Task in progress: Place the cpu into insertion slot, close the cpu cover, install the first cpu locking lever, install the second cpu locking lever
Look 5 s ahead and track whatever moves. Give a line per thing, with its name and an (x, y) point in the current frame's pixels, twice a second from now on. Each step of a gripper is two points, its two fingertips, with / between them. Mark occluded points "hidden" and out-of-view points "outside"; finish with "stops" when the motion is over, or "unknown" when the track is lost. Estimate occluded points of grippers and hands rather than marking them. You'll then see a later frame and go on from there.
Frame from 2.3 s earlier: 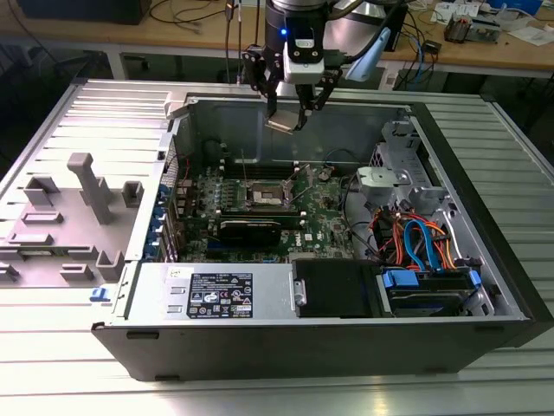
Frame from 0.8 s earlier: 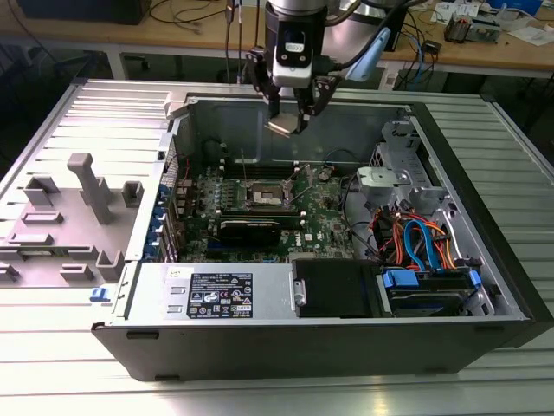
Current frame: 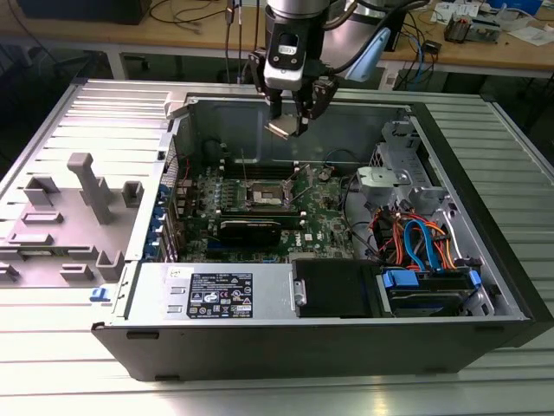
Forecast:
silver CPU chip: (286, 127) (286, 127) (286, 127) (286, 128) (286, 129) (286, 131) (286, 133) (286, 136) (287, 138) stops
gripper: (299, 132)/(277, 120) (299, 132)/(277, 120) (299, 132)/(277, 120) (299, 133)/(278, 121) (299, 135)/(279, 122) (298, 137)/(279, 123) (298, 141)/(280, 126) (298, 144)/(281, 129) (298, 145)/(282, 130) (297, 148)/(283, 132) (296, 150)/(284, 133)

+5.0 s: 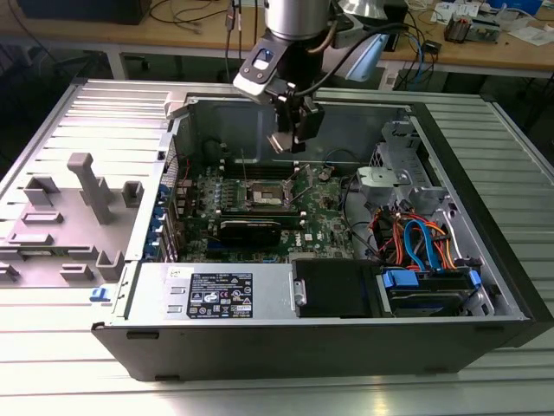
silver CPU chip: (287, 141) (287, 143) (287, 144) (287, 144) (287, 144) (287, 144) (287, 146) (287, 149) (287, 153) (287, 158) (283, 162)
gripper: (296, 150)/(284, 133) (295, 153)/(286, 136) (294, 155)/(287, 137) (294, 155)/(287, 137) (294, 155)/(287, 137) (294, 155)/(287, 137) (294, 155)/(287, 138) (292, 161)/(289, 143) (291, 166)/(289, 148) (291, 170)/(290, 152) (286, 174)/(285, 156)

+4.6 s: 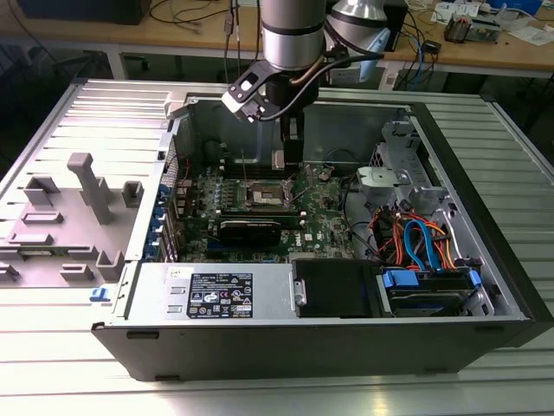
silver CPU chip: (287, 159) (282, 163) (274, 164) (274, 164) (274, 165) (274, 168) (272, 173) (271, 178) (270, 183) (268, 188) (267, 192)
gripper: (292, 171)/(290, 153) (284, 174)/(283, 156) (278, 176)/(277, 158) (278, 176)/(277, 158) (278, 176)/(278, 158) (277, 180)/(277, 163) (276, 185)/(274, 167) (274, 189)/(272, 171) (274, 193)/(272, 175) (271, 200)/(271, 183) (271, 202)/(270, 185)

